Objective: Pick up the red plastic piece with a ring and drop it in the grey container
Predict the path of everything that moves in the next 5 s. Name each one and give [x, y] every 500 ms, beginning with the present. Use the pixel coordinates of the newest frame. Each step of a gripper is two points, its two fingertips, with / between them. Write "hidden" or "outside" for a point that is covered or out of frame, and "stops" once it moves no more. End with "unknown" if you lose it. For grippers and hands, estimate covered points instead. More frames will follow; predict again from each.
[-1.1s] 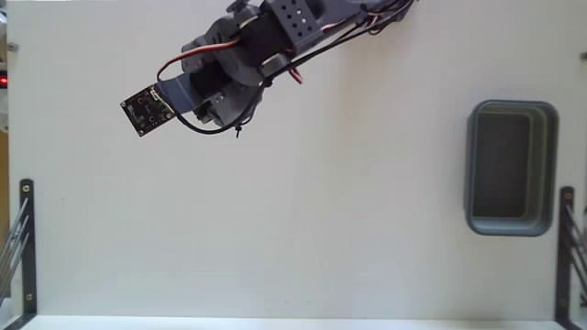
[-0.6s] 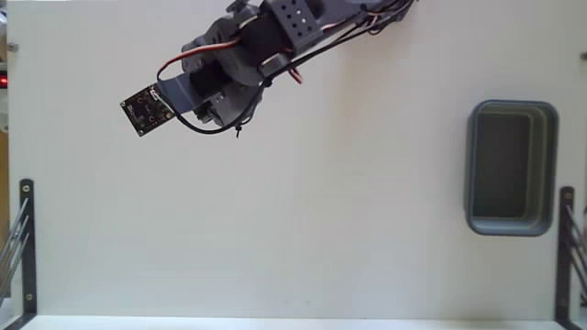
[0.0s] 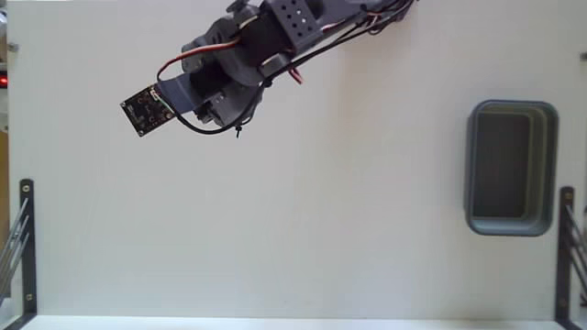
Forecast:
red plastic piece with a ring: hidden hidden hidden hidden [480, 207] [514, 191] [530, 183] [531, 182] [533, 179] [512, 172] [499, 184]
gripper: [200, 106]/[200, 106] [230, 147]/[230, 147] [300, 197]/[300, 197] [394, 220]/[394, 220] [483, 208]/[483, 208] [533, 182]/[533, 182] [543, 177]/[543, 177] [543, 177]/[543, 177] [542, 178]/[532, 165] [546, 175]/[491, 105] [546, 175]/[491, 105]

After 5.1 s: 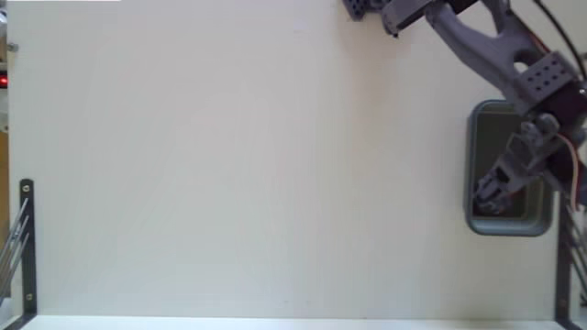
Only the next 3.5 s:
gripper: [546, 175]/[491, 105] [544, 176]/[490, 106] [514, 178]/[470, 103] [473, 172]/[443, 93] [435, 159]/[420, 80] [409, 144]/[405, 67] [399, 137]/[399, 62] [400, 137]/[400, 62]

